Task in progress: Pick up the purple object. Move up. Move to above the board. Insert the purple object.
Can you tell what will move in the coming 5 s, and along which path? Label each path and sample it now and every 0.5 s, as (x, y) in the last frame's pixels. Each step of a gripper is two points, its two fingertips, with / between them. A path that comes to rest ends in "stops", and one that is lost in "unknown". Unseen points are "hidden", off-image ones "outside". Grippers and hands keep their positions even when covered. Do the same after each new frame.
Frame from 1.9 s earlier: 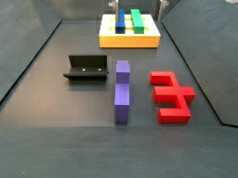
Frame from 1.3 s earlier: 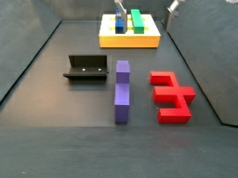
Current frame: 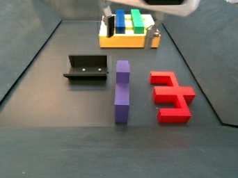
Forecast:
gripper: (110, 35)/(144, 47) (103, 36)/(128, 51) (103, 35)/(115, 53) (112, 39)/(113, 58) (117, 50)/(113, 71) (114, 59)/(113, 80) (119, 67)/(118, 88) (119, 66)/(118, 87) (122, 66)/(122, 87) (121, 70)/(121, 79) (120, 68)/(119, 77)

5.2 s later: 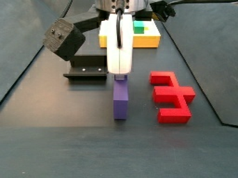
purple three-pronged block: (120, 88) (120, 86) (120, 72) (123, 37) (125, 9) hidden hidden hidden hidden hidden hidden
gripper: (119, 68)/(119, 77) (118, 67)/(118, 76) (118, 51)/(118, 59) outside outside outside outside outside outside outside outside

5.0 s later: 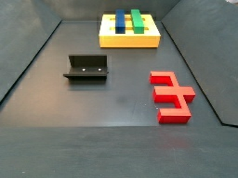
purple three-pronged block: hidden hidden (127, 1) (128, 1) (128, 2) (129, 3) (129, 4) (129, 4) (128, 7) stops

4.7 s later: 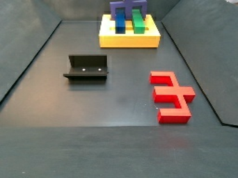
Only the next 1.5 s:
gripper: outside outside (122, 0)/outside (122, 5)/(130, 4)

